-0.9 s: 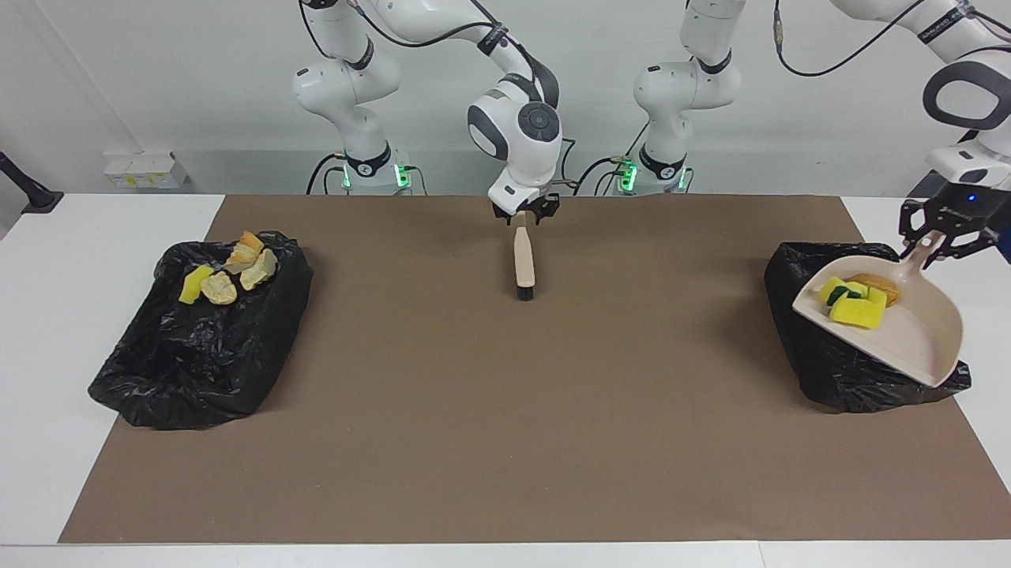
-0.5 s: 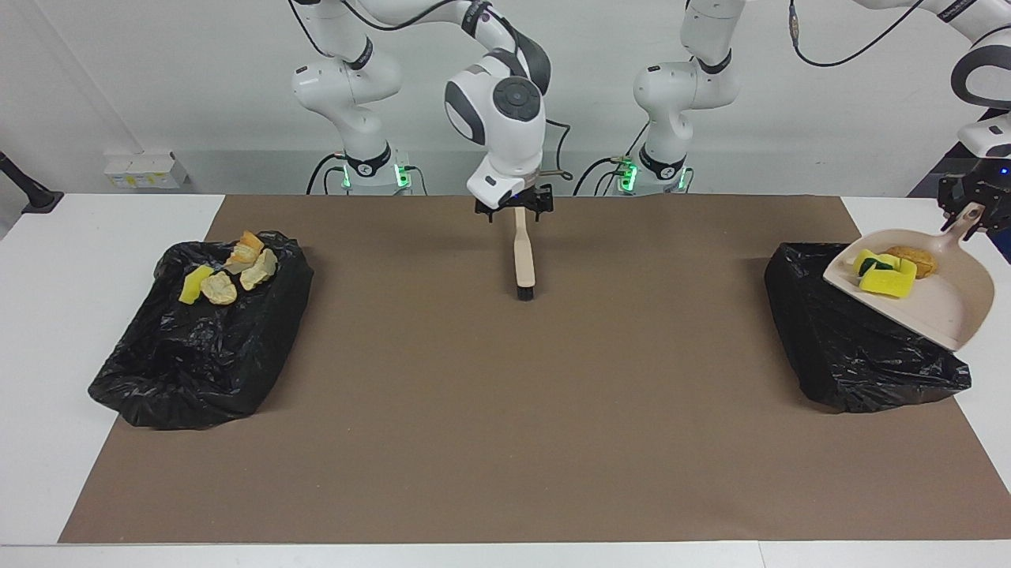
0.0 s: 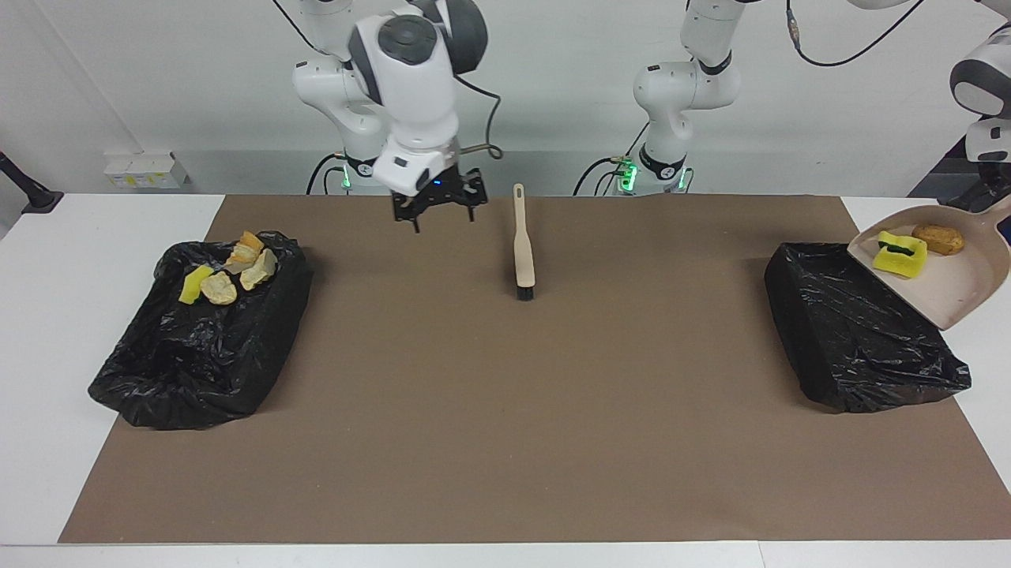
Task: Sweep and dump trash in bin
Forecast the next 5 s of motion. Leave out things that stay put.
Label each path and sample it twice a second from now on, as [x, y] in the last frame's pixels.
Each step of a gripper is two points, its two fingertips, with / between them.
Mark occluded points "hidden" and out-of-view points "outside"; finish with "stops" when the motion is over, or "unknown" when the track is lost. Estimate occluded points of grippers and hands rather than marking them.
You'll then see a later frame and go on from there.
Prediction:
beige dustpan: [937, 262] [937, 268] [926, 268] [863, 305] [831, 321] [813, 330] [755, 341] [630, 361] [522, 369] [519, 376] [525, 377]
yellow sponge: [900, 260] [845, 265] [825, 273] hidden hidden [825, 273] stops
yellow and green sponge: [897, 246] [842, 289] [837, 295] hidden hidden hidden hidden [837, 295] stops
brown potato: [938, 238] [871, 287] [877, 341] hidden hidden [886, 344] stops
robot's left gripper: [995, 203]/outside outside outside [877, 250]/[897, 259] [873, 251]/[893, 260] [844, 257]/[864, 265] [769, 271]/[787, 280] [637, 291]/[654, 295] [526, 311]/[541, 314] [516, 320]/[531, 320] [509, 325]/[545, 324]
robot's right gripper: [421, 229]/[470, 219] [318, 220]/[374, 216] [259, 225]/[317, 224] [224, 222]/[282, 222] stops

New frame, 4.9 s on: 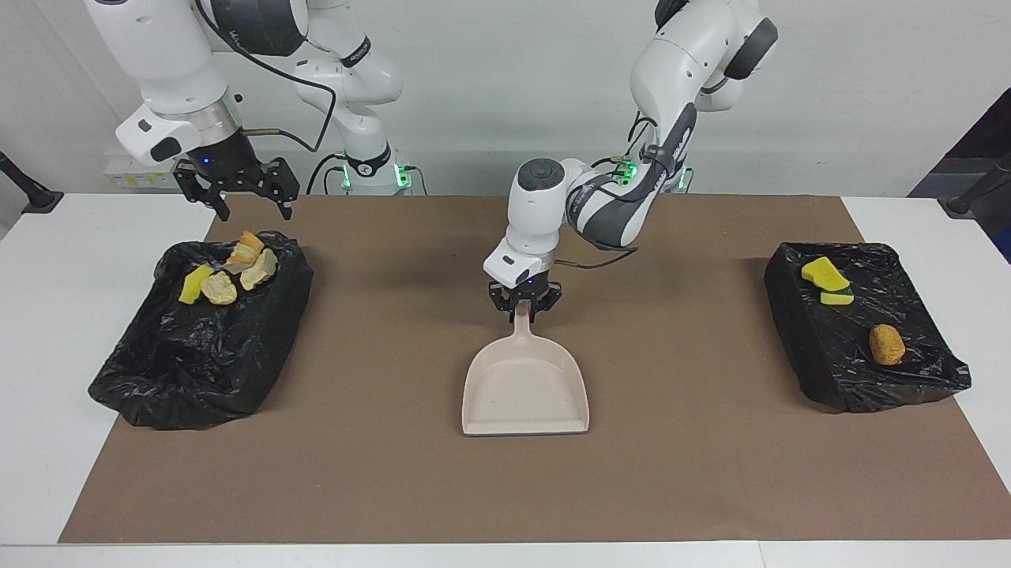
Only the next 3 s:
robot's left gripper: [507, 322]/[534, 322] [567, 323]/[614, 319] [685, 297]/[738, 298] [759, 252]/[815, 255] [777, 206]/[834, 208] [774, 178]/[833, 180] [776, 169]/[834, 171]

